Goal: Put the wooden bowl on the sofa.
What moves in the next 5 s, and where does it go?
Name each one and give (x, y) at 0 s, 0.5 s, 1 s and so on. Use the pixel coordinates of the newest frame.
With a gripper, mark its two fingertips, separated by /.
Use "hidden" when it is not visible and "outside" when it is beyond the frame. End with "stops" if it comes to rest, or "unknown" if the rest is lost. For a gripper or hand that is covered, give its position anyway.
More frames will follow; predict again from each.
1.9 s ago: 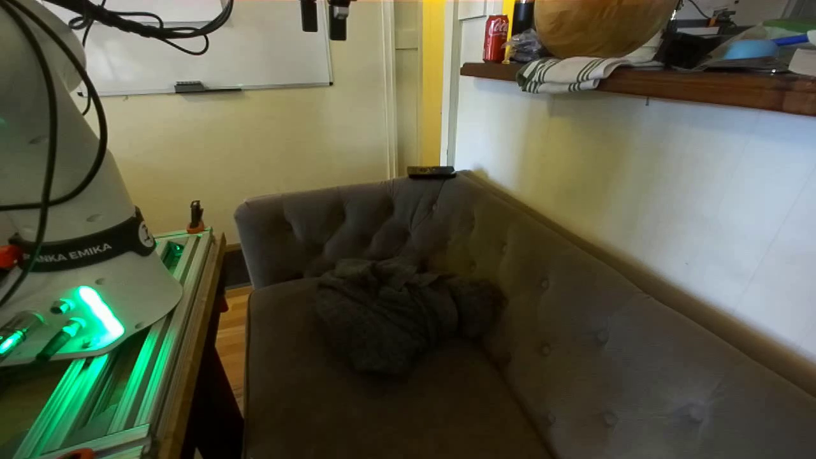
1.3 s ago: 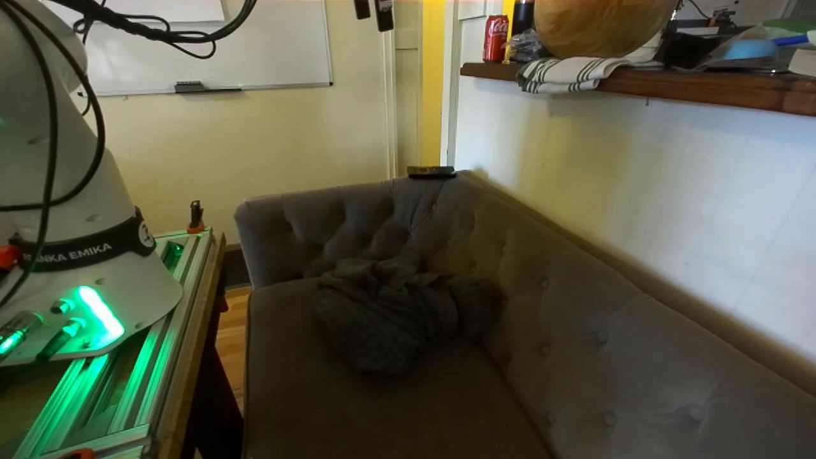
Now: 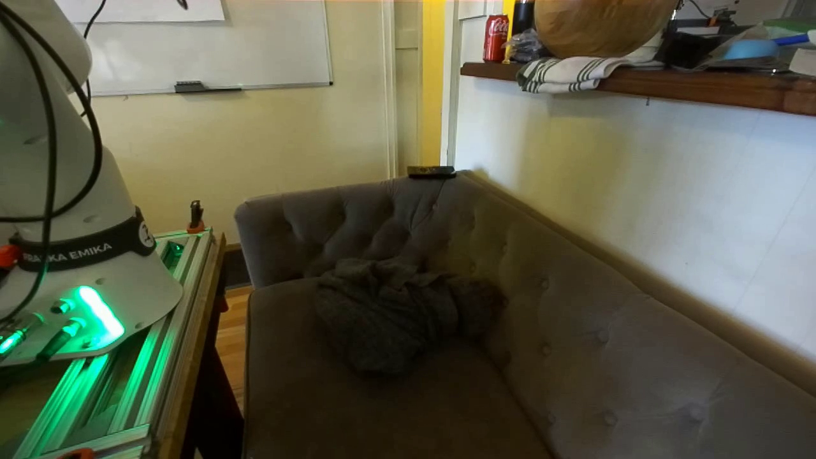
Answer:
gripper: outside outside outside outside (555, 3)/outside (559, 8)/outside (570, 16)/outside (558, 36)/(571, 13) (562, 35)/(570, 20) (569, 33)/(571, 28) (573, 29)/(575, 25)

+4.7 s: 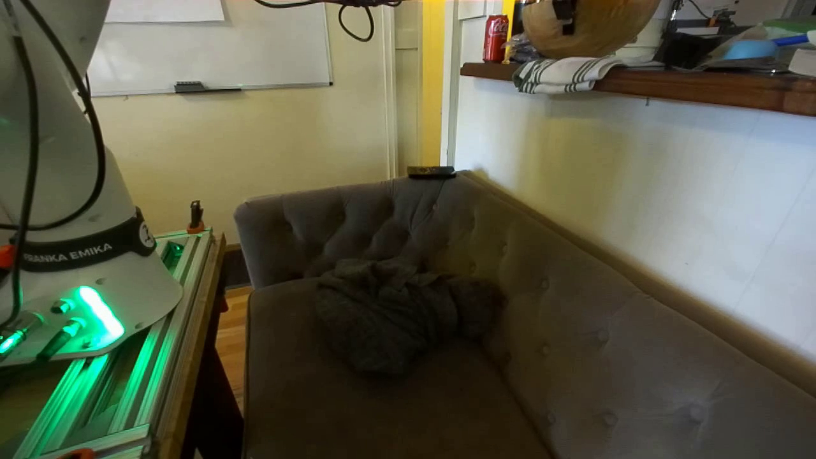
wooden bowl: (589, 17) (593, 5) (592, 0) hidden hidden hidden hidden (399, 0) (421, 26) (434, 37) (417, 193)
gripper: (571, 33)/(573, 29) (580, 18)/(582, 13) outside outside outside outside outside outside outside (454, 0)/outside (429, 207)/(427, 201)

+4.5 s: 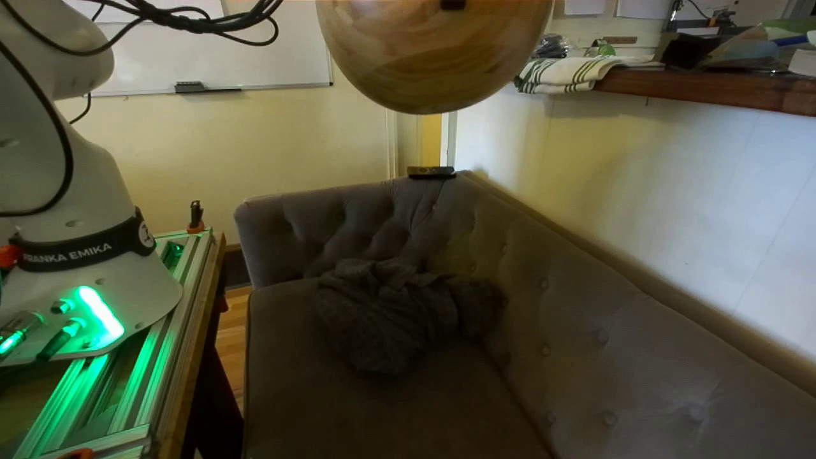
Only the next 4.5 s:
wooden bowl: (435, 38) (418, 198) (430, 277) (456, 299) (486, 344) (498, 375) (486, 379) (496, 348) (464, 342) (447, 363)
snack packet: hidden hidden hidden hidden (464, 348) (477, 379) (466, 383) (479, 353) (447, 350) (436, 374)
gripper: (454, 7)/(452, 6) (427, 219)/(425, 212) (409, 324)/(412, 313) (426, 351)/(429, 339) (417, 397)/(424, 386) (432, 417)/(439, 408) (424, 412)/(431, 404) (439, 379)/(445, 372) (412, 368)/(417, 363) (381, 393)/(394, 380)

